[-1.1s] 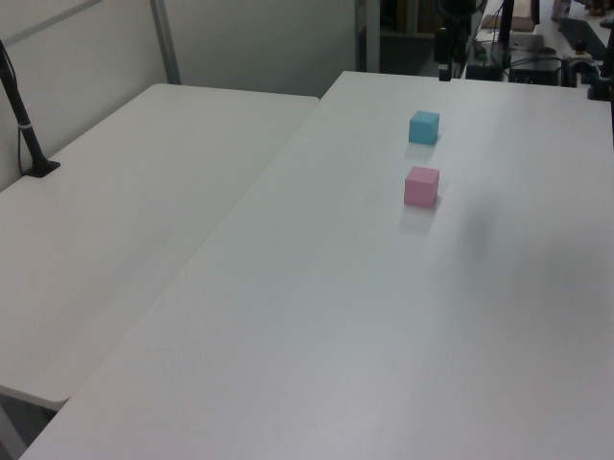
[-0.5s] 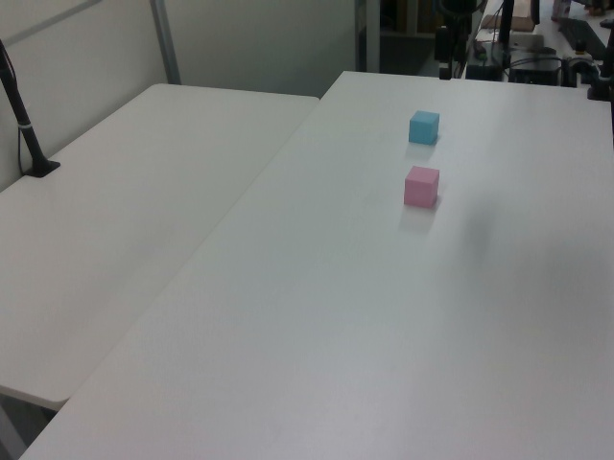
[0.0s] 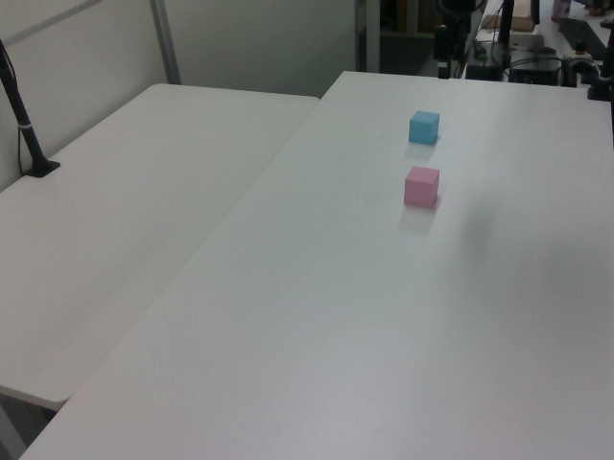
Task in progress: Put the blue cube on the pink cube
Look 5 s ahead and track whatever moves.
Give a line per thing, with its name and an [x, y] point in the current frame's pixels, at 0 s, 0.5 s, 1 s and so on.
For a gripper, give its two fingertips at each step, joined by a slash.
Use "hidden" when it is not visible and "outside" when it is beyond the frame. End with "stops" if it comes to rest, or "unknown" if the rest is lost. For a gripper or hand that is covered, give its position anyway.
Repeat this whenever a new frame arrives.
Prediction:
blue cube: [424, 127] [424, 127] [424, 127] [424, 127] [424, 127] [418, 127] [416, 128] [416, 128] [413, 128] [407, 124] [392, 103]
gripper: [458, 60]/[444, 78] [443, 59]/[427, 76] [438, 71]/[420, 89] [440, 89]/[425, 109] [453, 101]/[437, 121] [445, 109]/[429, 129] [434, 105]/[418, 124] [431, 112]/[412, 128] [425, 117]/[405, 131] [417, 118]/[404, 128] [401, 98]/[389, 106]

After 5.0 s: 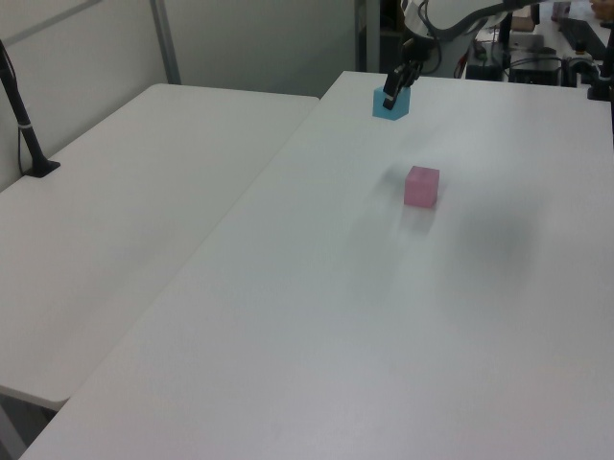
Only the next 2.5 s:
blue cube: [391, 102] [396, 149] [412, 160] [418, 162] stops
gripper: [400, 98]/[388, 107] [401, 142]/[393, 154] [421, 154]/[415, 167] [427, 150]/[418, 169] [453, 129]/[445, 145] [470, 94]/[459, 114]

